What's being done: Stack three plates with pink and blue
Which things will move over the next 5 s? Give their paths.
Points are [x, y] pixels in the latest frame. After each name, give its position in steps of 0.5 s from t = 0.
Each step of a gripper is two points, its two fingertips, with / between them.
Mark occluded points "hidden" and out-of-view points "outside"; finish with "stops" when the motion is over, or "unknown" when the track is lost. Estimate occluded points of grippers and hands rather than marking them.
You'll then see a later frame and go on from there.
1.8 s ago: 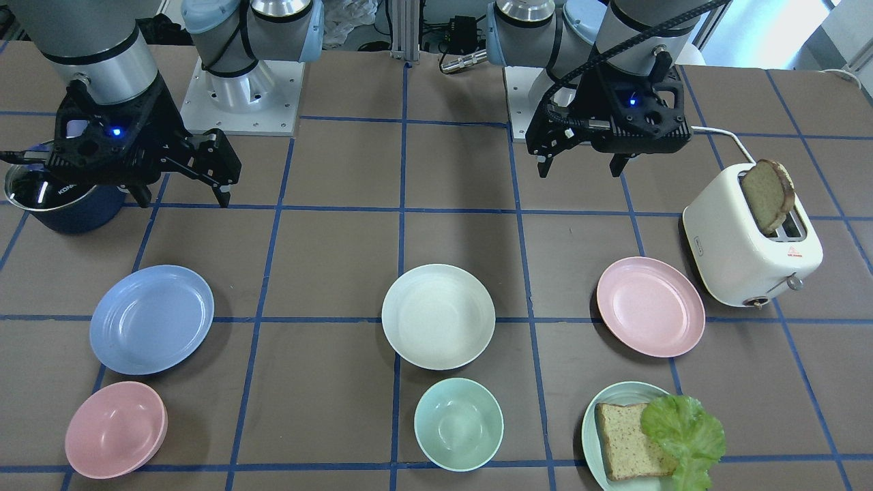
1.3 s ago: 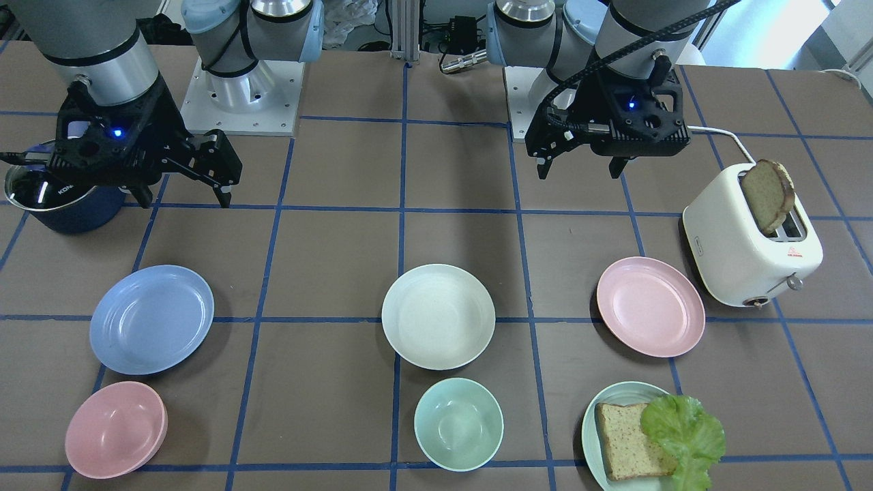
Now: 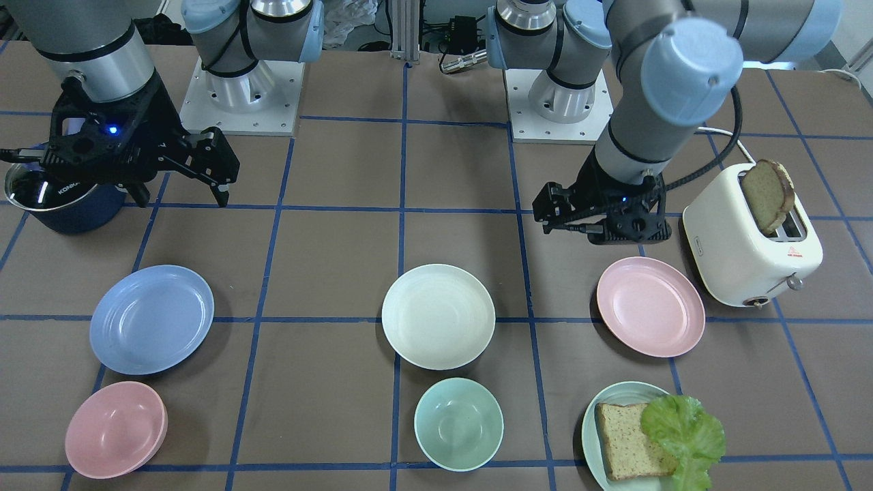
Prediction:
pink plate: [651, 306] [651, 306] [651, 306] [645, 304] [620, 299] [594, 293] [551, 294] [500, 296] [449, 298] [443, 303] [441, 308]
robot's left gripper: [604, 225]/[547, 227] [602, 269]/[552, 270] [615, 281]/[573, 282] [613, 288]/[580, 289] [595, 291]/[593, 291] [556, 283]/[553, 283] [465, 282]/[463, 281] [407, 285]/[405, 285] [394, 282]/[391, 281] [403, 288]/[381, 285] [444, 288]/[386, 282]
robot's right gripper: [222, 201]/[150, 202] [222, 201]/[150, 202] [222, 202]/[151, 203] [220, 205]/[148, 206] [152, 242]/[85, 240] [89, 293]/[31, 293] [75, 316]/[28, 316] [96, 316]/[64, 317] [98, 316]/[76, 316] [107, 316]/[91, 317] [101, 315]/[99, 315]

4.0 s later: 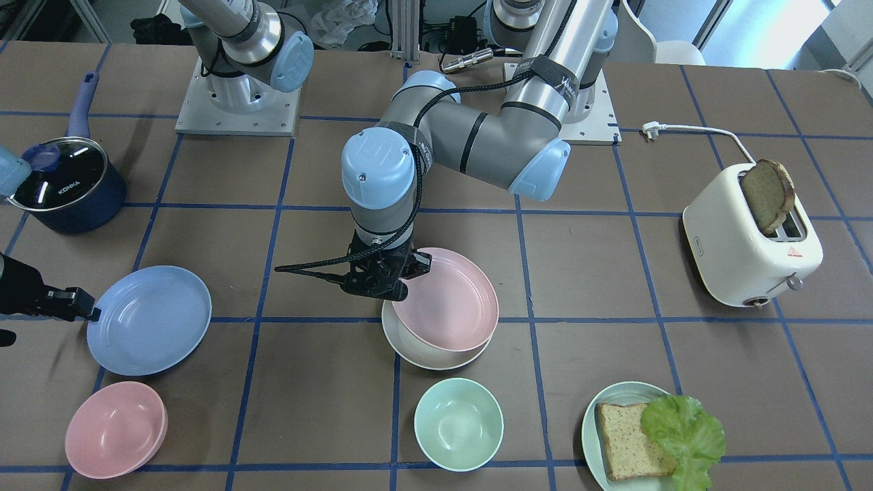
blue plate: [149, 321] [151, 317] [153, 314] [173, 311] [263, 311] [330, 310] [375, 309] [420, 308] [433, 309] stops
robot's left gripper: [394, 282]/[391, 281] [405, 289]/[379, 285] [449, 285]/[391, 279] [534, 239]/[469, 235] [580, 188]/[514, 185] [601, 185]/[536, 182] stops
robot's right gripper: [99, 316]/[76, 316] [107, 316]/[92, 317] [100, 315]/[98, 315] [110, 303]/[108, 303] [195, 295]/[193, 295] [300, 294]/[297, 294] [373, 294]/[371, 294] [382, 285]/[380, 285] [383, 292]/[368, 288] [316, 321]/[260, 310] [214, 270]/[144, 262]

